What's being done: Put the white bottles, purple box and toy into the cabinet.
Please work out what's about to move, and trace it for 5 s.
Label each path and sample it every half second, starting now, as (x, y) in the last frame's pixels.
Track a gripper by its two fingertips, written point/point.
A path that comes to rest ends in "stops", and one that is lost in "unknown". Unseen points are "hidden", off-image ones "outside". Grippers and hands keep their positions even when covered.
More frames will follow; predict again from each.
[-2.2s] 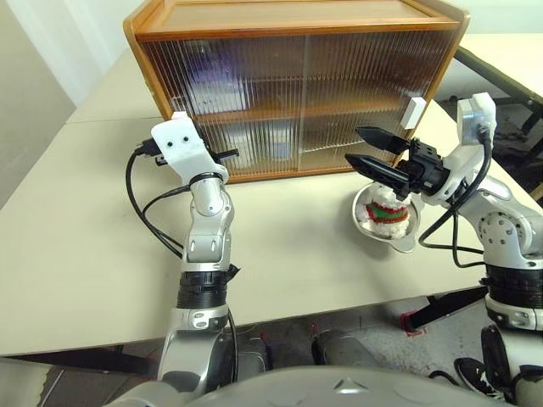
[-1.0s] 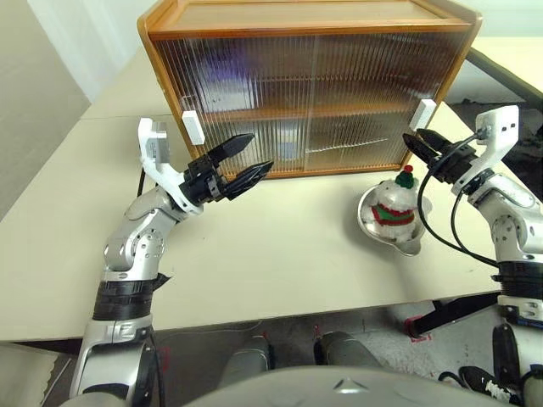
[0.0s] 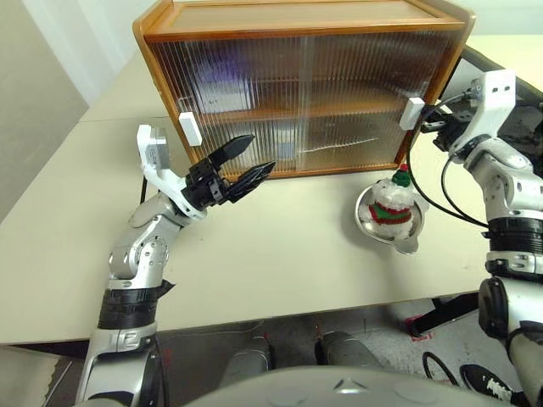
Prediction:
ribbed glass sliding door: (361, 99) (299, 102) (262, 103) (259, 103) (255, 103) (257, 103) (259, 103) (261, 103) (262, 103) stops
white plush toy with green hat: (391, 206) (395, 209) (396, 210) (392, 208) (388, 205) (391, 206) (393, 207) (392, 199) (388, 113) (383, 77) (376, 74)
right gripper: (422, 113)/(424, 109) (361, 121)/(363, 118) (334, 131)/(337, 126) (364, 164)/(378, 153) (389, 198)/(411, 182) (382, 204)/(403, 188) (378, 206)/(397, 192) (391, 197)/(398, 188) (389, 110)/(396, 102) (385, 72)/(391, 65) (379, 71)/(386, 63)

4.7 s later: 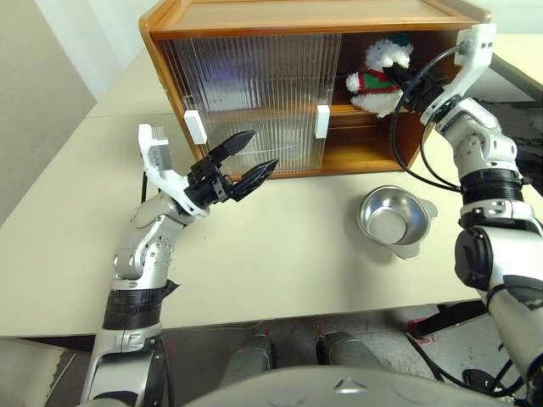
white plush toy with green hat: (381, 76) (373, 72) (375, 69) (375, 69) (369, 68) stops
steel bowl with handles: (395, 219) (396, 220) (398, 220) (397, 220) (393, 220) (392, 220) (392, 220) (394, 221) (392, 219) (391, 217) (380, 194)
right gripper: (383, 70)/(389, 63) (377, 71)/(384, 64) (375, 75)/(402, 65) (390, 87)/(419, 80) (412, 131)/(431, 121) (425, 193)/(433, 178) (428, 241)/(430, 221) (406, 265)/(411, 242) (407, 257)/(409, 244) (407, 250)/(406, 246) (393, 225)/(392, 221)

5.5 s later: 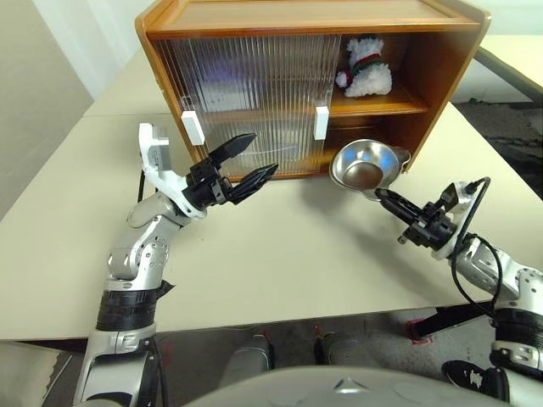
ribbed glass sliding door: (264, 103) (266, 103) (270, 103) (271, 103) (273, 103) (269, 104) (261, 105) (275, 105) (306, 104) (337, 103) (334, 102)
steel bowl with handles: (367, 167) (360, 142) (361, 136) (360, 131) (364, 138) (361, 138) (353, 138) (352, 138) (349, 138) (346, 137) hidden
left gripper: (257, 134)/(278, 164) (252, 136)/(276, 165) (241, 138)/(267, 169) (240, 137)/(266, 167) (243, 131)/(270, 161) (252, 132)/(277, 163) stops
right gripper: (376, 194)/(375, 190) (362, 163)/(362, 159) (358, 151)/(359, 147) (351, 142)/(352, 137) (357, 159)/(364, 137) (377, 176)/(376, 155) (325, 162)/(327, 153) (317, 144)/(320, 141) (358, 136)/(361, 134) (399, 129)/(403, 127) (375, 131)/(379, 128)

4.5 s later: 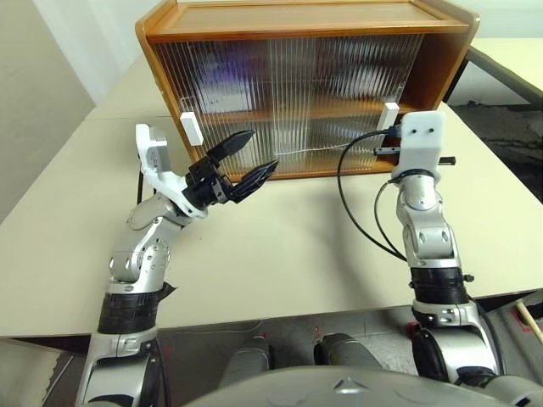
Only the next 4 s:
ribbed glass sliding door: (337, 103) (334, 102) (333, 102) (343, 102) (344, 102) (348, 102) (364, 102) stops
left gripper: (255, 131)/(279, 160) (256, 131)/(280, 161) (257, 131)/(281, 160) (257, 131)/(281, 161) (258, 131)/(283, 162) (259, 130)/(283, 160) (259, 130)/(283, 159) (255, 137)/(279, 165) (174, 189)/(209, 191)
right gripper: (399, 129)/(403, 127) (375, 131)/(379, 128) (369, 125)/(373, 123) (393, 127)/(397, 126) (410, 133)/(415, 131) (383, 117)/(387, 115) (405, 118)/(408, 116) (370, 134)/(382, 131) (385, 183)/(421, 177)

